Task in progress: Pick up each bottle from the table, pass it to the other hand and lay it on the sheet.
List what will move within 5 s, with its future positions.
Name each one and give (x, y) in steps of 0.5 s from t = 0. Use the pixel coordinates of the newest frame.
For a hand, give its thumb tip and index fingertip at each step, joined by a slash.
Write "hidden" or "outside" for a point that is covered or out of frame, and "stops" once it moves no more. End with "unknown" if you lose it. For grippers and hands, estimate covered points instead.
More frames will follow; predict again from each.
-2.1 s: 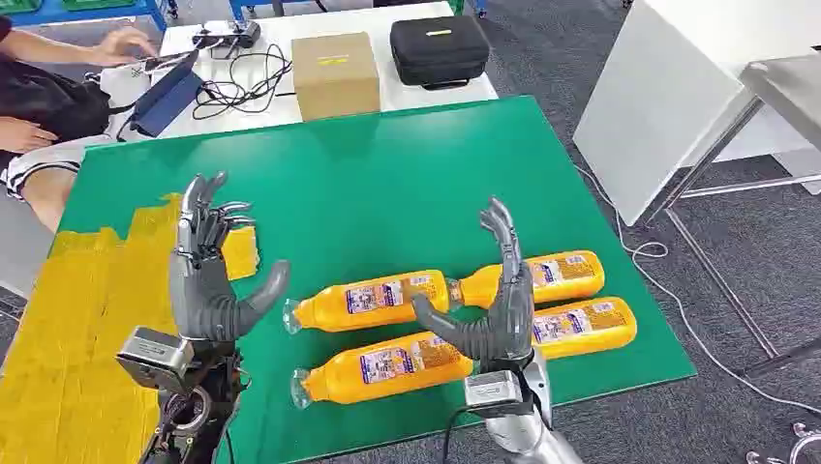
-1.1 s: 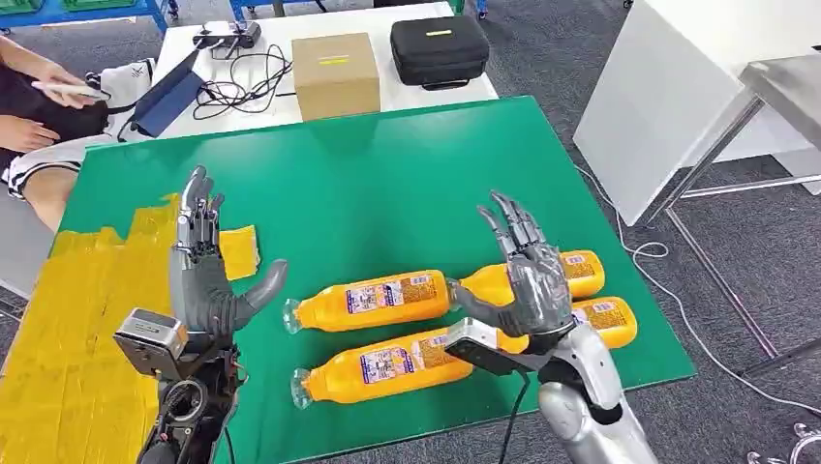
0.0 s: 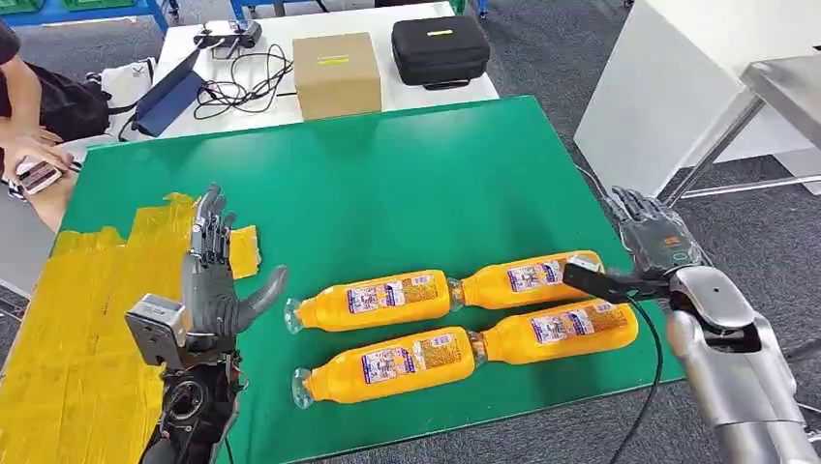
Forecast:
orange juice bottle: (530, 281) (530, 277) (527, 270) (526, 269) (526, 269) (524, 265) (517, 248) (516, 219) (501, 201) (472, 194) (394, 209)
smartphone: (39, 176) (39, 176) (39, 174) (50, 159) hidden hidden hidden hidden hidden hidden hidden
left robot hand: (282, 268)/(216, 186) (287, 267)/(222, 186) (289, 267)/(223, 185) (287, 261)/(223, 179) (290, 260)/(227, 182) (290, 267)/(228, 189) (286, 267)/(222, 195) (302, 277)/(250, 201) (336, 289)/(300, 201) (371, 297)/(348, 196) (368, 283)/(336, 190)
right robot hand: (584, 273)/(604, 199) (571, 273)/(576, 213) (554, 278)/(555, 219) (552, 283)/(550, 232) (552, 282)/(550, 232) (554, 282)/(554, 235) (550, 270)/(553, 227) (547, 256)/(564, 205) (519, 247)/(547, 194) (475, 244)/(508, 191) (414, 256)/(434, 194)
human hand on the right: (10, 178)/(65, 168) (31, 160)/(64, 167) (44, 156)/(62, 165) (54, 146)/(69, 155) (103, 144)/(121, 144) (115, 144)/(136, 139) stops

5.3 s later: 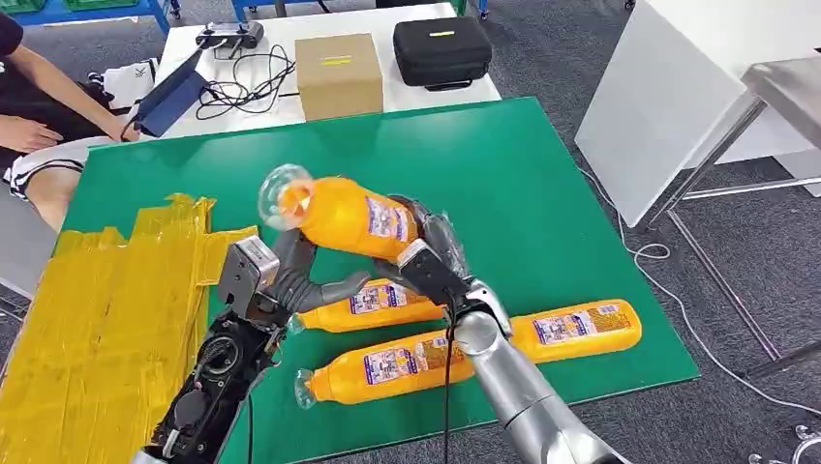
orange juice bottle: (348, 218) (318, 224) (291, 228) (263, 228) (228, 225) (194, 222) (169, 233) (183, 268) (194, 282) (210, 282) (223, 279)
left robot hand: (367, 276)/(328, 186) (356, 266)/(318, 173) (342, 258)/(312, 177) (311, 252)/(294, 194) (262, 249)/(250, 191) (212, 245)/(206, 188) (186, 253)/(182, 200) (204, 285)/(202, 236) (216, 299)/(216, 245) (230, 301)/(220, 242) (268, 287)/(246, 220)
right robot hand: (378, 263)/(390, 196) (357, 264)/(359, 203) (340, 267)/(335, 208) (354, 272)/(350, 207) (405, 277)/(410, 206) (457, 283)/(471, 204) (495, 309)/(518, 228) (494, 315)/(523, 231) (484, 311)/(516, 226) (478, 314)/(508, 229) (475, 320)/(504, 234)

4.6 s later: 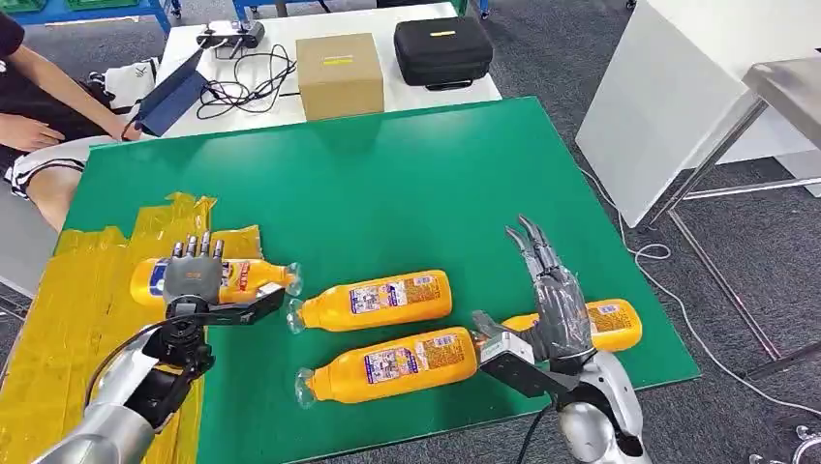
orange juice bottle: (561, 332) (561, 332) (561, 332) (561, 332) (561, 332) (560, 332) (560, 332) (560, 332) (558, 326) (554, 310) (550, 294)
smartphone: hidden hidden hidden hidden hidden hidden hidden hidden (118, 72) (138, 70) (159, 68)
left robot hand: (233, 301)/(221, 241) (275, 283)/(251, 216) (297, 266)/(265, 194) (274, 259)/(226, 172) (269, 258)/(216, 173) (267, 257)/(211, 173) (270, 257)/(215, 173) (273, 257)/(219, 173) stops
right robot hand: (477, 315)/(507, 229) (475, 321)/(505, 235) (487, 329)/(510, 245) (533, 345)/(523, 264) (557, 354)/(543, 275) (584, 364)/(568, 289) (584, 359)/(574, 291) (584, 355)/(580, 292) (583, 348)/(584, 290) (582, 336)/(585, 282) (581, 324)/(587, 274)
human hand on the left: (46, 126)/(64, 137) (46, 126)/(64, 137) (46, 126)/(64, 137) (46, 126)/(64, 137) (46, 126)/(64, 137) (48, 125)/(64, 135) (52, 122)/(64, 131) (55, 119)/(63, 127) (72, 138)/(76, 148) (107, 187)/(108, 208) (143, 237)/(141, 268)
human hand on the right: (121, 140)/(140, 135) (121, 140)/(140, 135) (121, 140)/(140, 135) (121, 140)/(140, 135) (121, 140)/(140, 135) (118, 132)/(137, 126) (112, 112)/(131, 104) (106, 93)/(124, 82) (111, 78)/(128, 67) (133, 71)/(148, 62) (154, 63)/(168, 57)

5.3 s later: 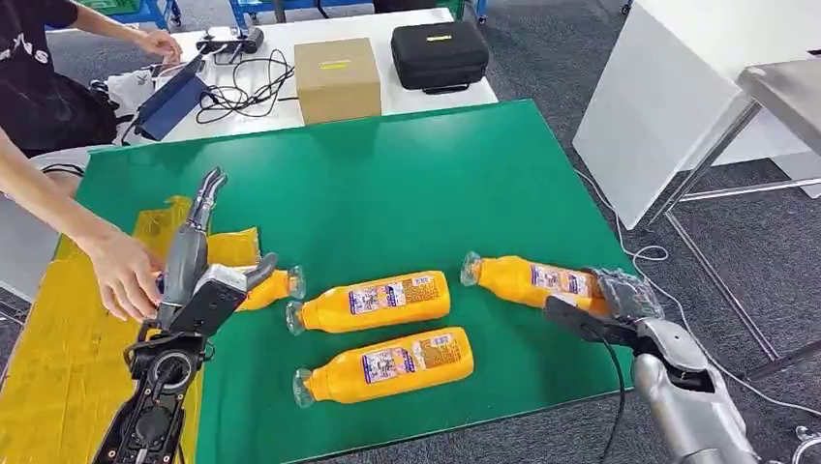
orange juice bottle: (218, 291) (149, 220) (80, 149) (130, 136) (139, 135) stops
orange juice bottle: (548, 285) (552, 251) (555, 218) (499, 208) (433, 188) (357, 176) (288, 191) (265, 205) (268, 207) (264, 206) (223, 200)
left robot hand: (273, 256)/(226, 176) (287, 256)/(246, 170) (301, 255)/(266, 164) (307, 249)/(274, 150) (313, 246)/(281, 143) (319, 250)/(284, 146) (318, 250)/(285, 137) (312, 251)/(283, 135) (311, 252)/(282, 155) (312, 247)/(288, 168) (269, 225)/(238, 162)
right robot hand: (580, 317)/(588, 269) (563, 293)/(590, 245) (546, 269)/(593, 220) (488, 253)/(533, 200) (429, 236)/(467, 178) (370, 227)/(392, 159) (319, 250)/(326, 176) (291, 277)/(308, 209) (284, 285)/(315, 224) (285, 284)/(315, 219) (322, 251)/(336, 163)
human hand on the left: (164, 267)/(160, 304) (130, 215)/(148, 252) (96, 164)/(135, 200) (128, 160)/(152, 196) (67, 173)/(65, 211) (57, 172)/(41, 213) stops
human hand on the right: (167, 59)/(180, 54) (173, 53)/(185, 51) (180, 47)/(191, 47) (183, 51)/(196, 48) (181, 50)/(191, 46) (183, 53)/(195, 48) (183, 54)/(198, 49) (175, 56)/(193, 50) (162, 62)/(191, 48) (170, 58)/(193, 49) (174, 52)/(193, 47)

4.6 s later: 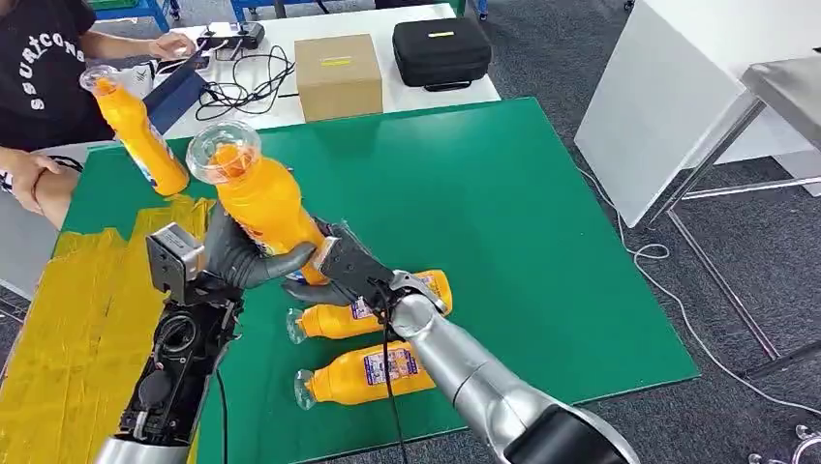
orange juice bottle: (263, 205) (213, 199) (173, 204) (138, 221) (158, 257) (166, 273) (170, 280) (178, 288) (204, 275) (212, 278) (218, 282)
left robot hand: (312, 246)/(290, 170) (258, 219)/(224, 160) (197, 227)/(190, 169) (154, 250)/(160, 189) (160, 287)/(178, 228) (167, 303)/(186, 243) (174, 310)/(195, 250) (189, 314)/(200, 256) (203, 301)/(221, 238) (235, 264)/(238, 202) (256, 241)/(249, 172)
right robot hand: (285, 283)/(314, 218) (331, 244)/(341, 149) (370, 252)/(367, 168) (394, 257)/(384, 179) (406, 254)/(396, 178) (413, 253)/(405, 178) (414, 261)/(406, 187) (409, 265)/(399, 192) (412, 269)/(401, 196) (422, 284)/(410, 211) (435, 309)/(416, 240)

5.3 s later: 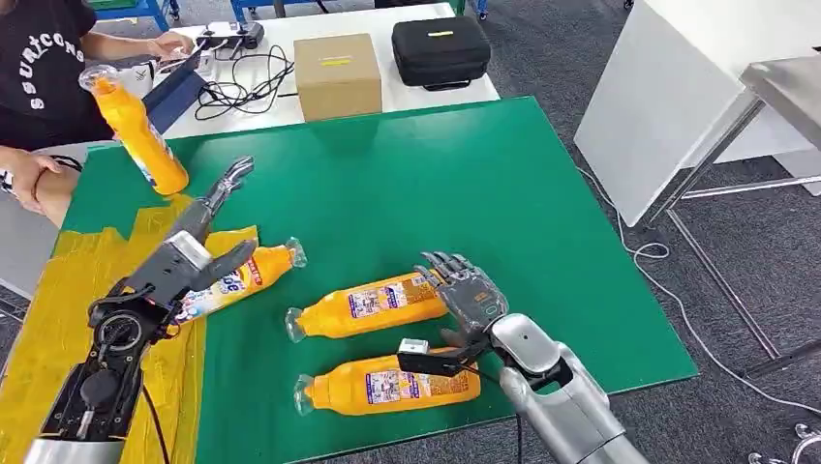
orange juice bottle: (224, 283) (203, 275) (182, 266) (129, 220) (55, 149) (66, 137) (73, 133) (77, 130) (80, 127) stops
orange juice bottle: (372, 305) (371, 305) (371, 304) (370, 299) (368, 291) (379, 240) (438, 186) (396, 189) (326, 205) (281, 217) (277, 219)
left robot hand: (254, 244)/(253, 163) (267, 254)/(256, 170) (280, 265)/(260, 177) (286, 270)/(263, 181) (289, 272)/(264, 183) (291, 276)/(261, 192) (293, 278)/(266, 196) (297, 272)/(273, 189) (301, 264)/(280, 180) stops
right robot hand: (444, 333)/(417, 268) (431, 330)/(408, 265) (418, 326)/(400, 263) (412, 319)/(399, 260) (410, 310)/(404, 256) (430, 279)/(428, 221) (456, 245)/(494, 193) (421, 249)/(456, 193) (369, 261)/(389, 199) (336, 271)/(345, 204) (332, 274)/(340, 206)
human hand on the left: (59, 169)/(37, 211) (89, 196)/(71, 241) (119, 223)/(105, 271) (102, 208)/(106, 253) (54, 167)/(86, 203) (62, 162)/(96, 192) (68, 160)/(103, 189) (71, 159)/(103, 184) (73, 156)/(102, 178) (74, 153)/(95, 171) (73, 150)/(86, 167)

